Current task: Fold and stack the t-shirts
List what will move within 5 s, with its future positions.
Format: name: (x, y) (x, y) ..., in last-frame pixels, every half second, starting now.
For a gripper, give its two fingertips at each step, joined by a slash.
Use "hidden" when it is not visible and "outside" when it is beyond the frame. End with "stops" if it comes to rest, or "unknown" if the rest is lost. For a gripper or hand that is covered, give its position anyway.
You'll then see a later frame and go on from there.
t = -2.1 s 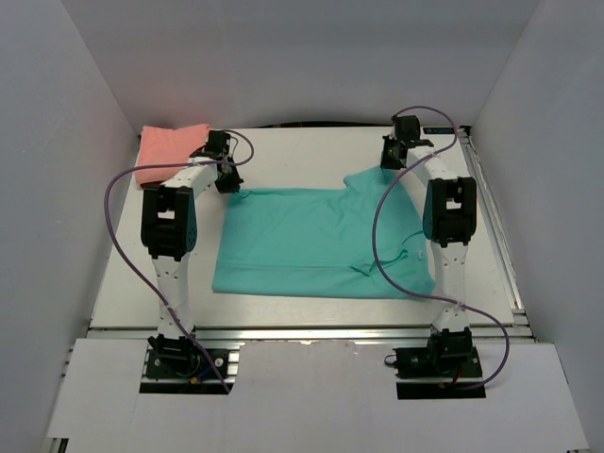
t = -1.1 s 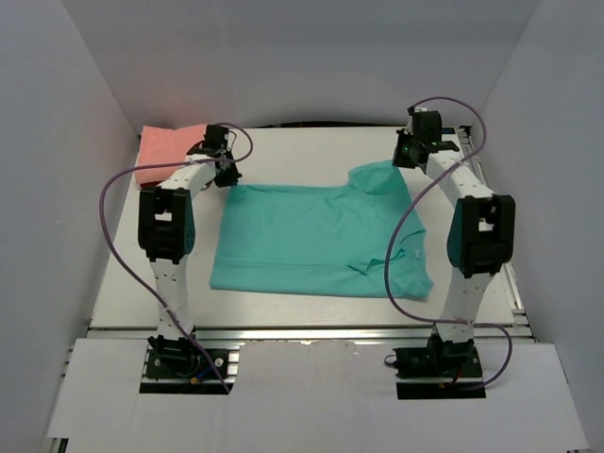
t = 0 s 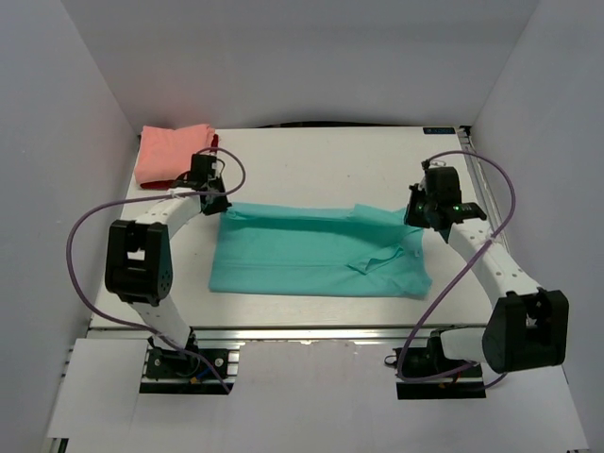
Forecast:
robot's left gripper: (224, 208)/(224, 208) (220, 217)/(220, 217) (221, 229)/(221, 229) (222, 234)/(222, 234) (222, 242)/(222, 242) (213, 245)/(223, 242) (208, 202)/(223, 197) (239, 214)/(239, 214) (242, 236)/(242, 236) (241, 242)/(241, 242) (242, 255)/(242, 255)
robot's right gripper: (408, 217)/(408, 217) (410, 235)/(410, 235) (410, 242)/(410, 242) (408, 252)/(408, 252) (408, 258)/(408, 258) (402, 267)/(416, 270) (400, 237)/(426, 242) (408, 254)/(408, 254) (401, 274)/(401, 274) (393, 267)/(393, 267) (378, 224)/(378, 224)

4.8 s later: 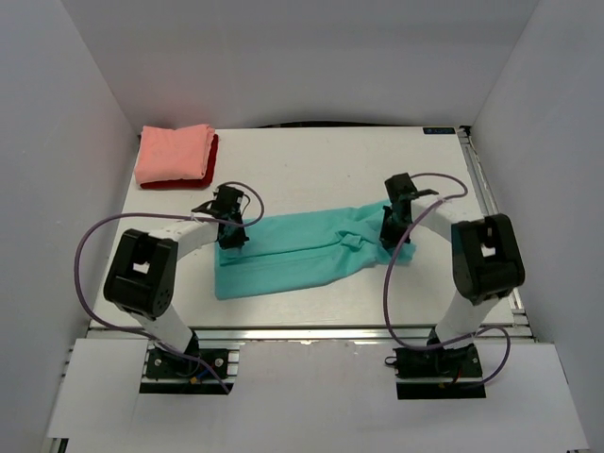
teal t-shirt: (310, 249) (310, 243) (310, 240) (310, 240) (310, 240) (310, 240) (310, 240) (310, 239) (310, 233) (305, 224) (305, 225)
robot's left gripper: (240, 246)/(240, 246) (248, 271)/(248, 271) (288, 282)/(288, 282) (305, 285)/(305, 285) (298, 266)/(298, 266) (283, 221)/(287, 219) (278, 193)/(280, 192) (304, 178)/(306, 178) (307, 174)/(308, 174) (295, 166)/(295, 166) (288, 170)/(295, 167)
robot's right gripper: (385, 247)/(385, 247) (370, 205)/(370, 205) (351, 181)/(351, 181) (325, 180)/(325, 180) (328, 160)/(332, 158) (351, 107)/(377, 102) (364, 233)/(374, 232) (343, 258)/(343, 258) (335, 279)/(335, 279) (338, 285)/(338, 285) (334, 276)/(337, 275)

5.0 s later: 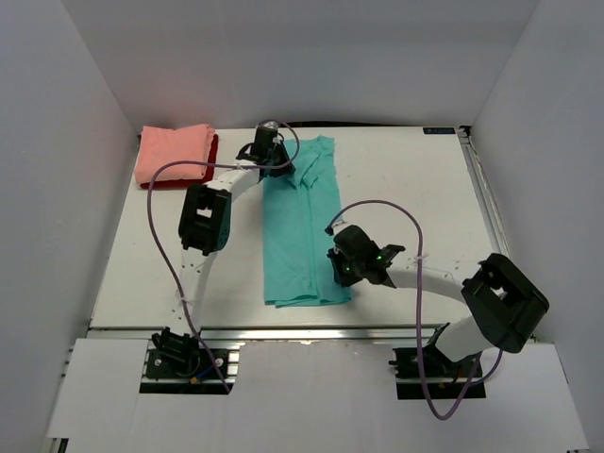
teal t-shirt: (305, 225) (305, 225) (305, 225) (305, 225) (305, 225) (305, 225) (305, 225) (305, 225) (304, 230) (300, 243) (297, 238)
robot's left gripper: (289, 169)/(295, 167) (270, 155)/(284, 150) (247, 256)/(268, 250) (256, 284)/(276, 278) (259, 292)/(274, 286) (260, 304)/(276, 298) (259, 302)/(270, 297) (266, 297)/(267, 297) (273, 302)/(273, 302) (286, 327)/(286, 327) (275, 309)/(275, 309)
robot's right gripper: (335, 278)/(337, 277) (325, 241)/(342, 233) (350, 278)/(370, 276) (350, 296)/(367, 297) (343, 295)/(359, 296) (339, 295)/(357, 297) (336, 295)/(350, 297) (337, 296)/(343, 297) (345, 302)/(345, 302) (351, 312)/(351, 312) (343, 302)/(343, 302)

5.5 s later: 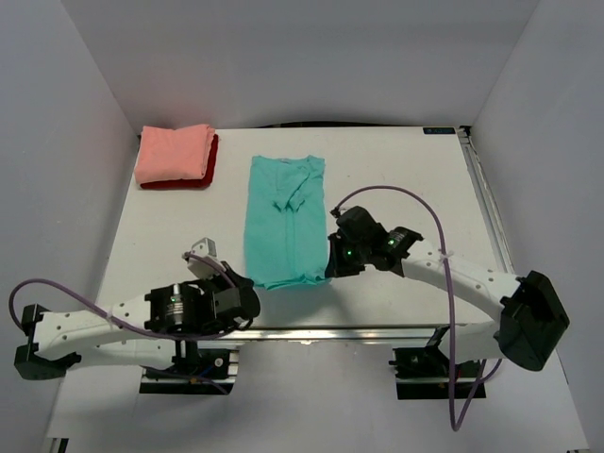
teal t-shirt: (287, 223) (286, 222) (285, 220) (284, 218) (285, 214) (285, 211) stops
robot's left gripper: (250, 280)/(250, 280) (236, 256)/(236, 256) (234, 242)/(234, 242) (236, 227)/(236, 227) (241, 211)/(241, 211) (243, 202)/(243, 202) (244, 202)/(244, 202) (243, 193)/(248, 192) (231, 170)/(248, 166) (216, 244)/(232, 235) (225, 242)/(239, 232)
robot's right gripper: (327, 273)/(327, 273) (324, 256)/(324, 256) (323, 243)/(323, 243) (321, 229)/(321, 229) (321, 217)/(321, 217) (321, 207)/(321, 207) (317, 208)/(317, 208) (313, 207)/(324, 207) (321, 171)/(342, 173) (331, 242)/(351, 246) (313, 243)/(330, 249)

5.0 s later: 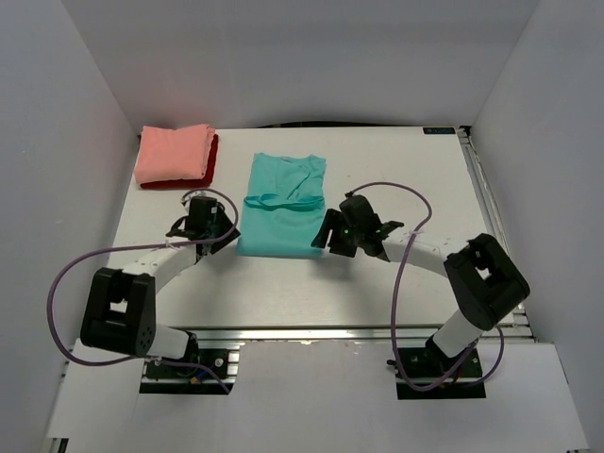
teal t-shirt: (283, 207) (283, 207) (284, 206) (287, 205) (297, 210) (313, 234) (317, 233) (316, 228) (314, 224) (312, 211) (311, 195)
robot's left gripper: (224, 242)/(238, 232) (226, 254)/(239, 244) (232, 257)/(243, 249) (242, 248)/(242, 248) (250, 217)/(250, 217) (270, 267)/(270, 267) (279, 261)/(279, 261) (263, 232)/(263, 232) (267, 211)/(267, 211) (267, 192)/(267, 192) (266, 187)/(266, 187)
robot's right gripper: (313, 243)/(331, 248) (309, 249)/(326, 254) (309, 249)/(325, 254) (315, 251)/(315, 251) (324, 231)/(324, 231) (355, 272)/(355, 272) (363, 276)/(363, 276) (363, 246)/(363, 246) (356, 223)/(356, 223) (350, 204)/(350, 204) (352, 197)/(352, 197)

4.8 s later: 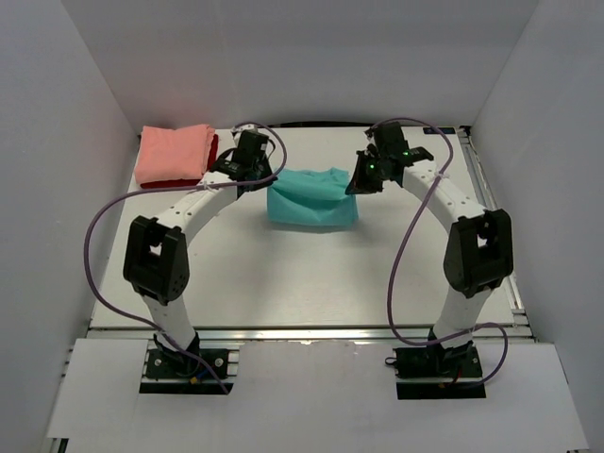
teal t-shirt: (311, 198) (315, 200) (318, 207) (316, 200) (316, 188) (316, 185) (316, 185) (316, 185) (316, 201) (318, 232) (320, 238)
robot's left gripper: (268, 180)/(268, 180) (270, 202)/(270, 202) (274, 194)/(274, 194) (272, 180)/(272, 180) (277, 158)/(282, 156) (264, 140)/(287, 129) (261, 195)/(284, 187) (270, 195)/(280, 191) (275, 210)/(275, 210) (272, 238)/(283, 235) (259, 232)/(285, 228)
robot's right gripper: (348, 191)/(348, 191) (358, 212)/(358, 212) (358, 215)/(358, 215) (352, 187)/(352, 187) (349, 168)/(351, 168) (344, 134)/(364, 139) (349, 183)/(367, 184) (349, 194)/(358, 195) (352, 216)/(352, 216) (360, 247)/(362, 247) (354, 239)/(367, 239)

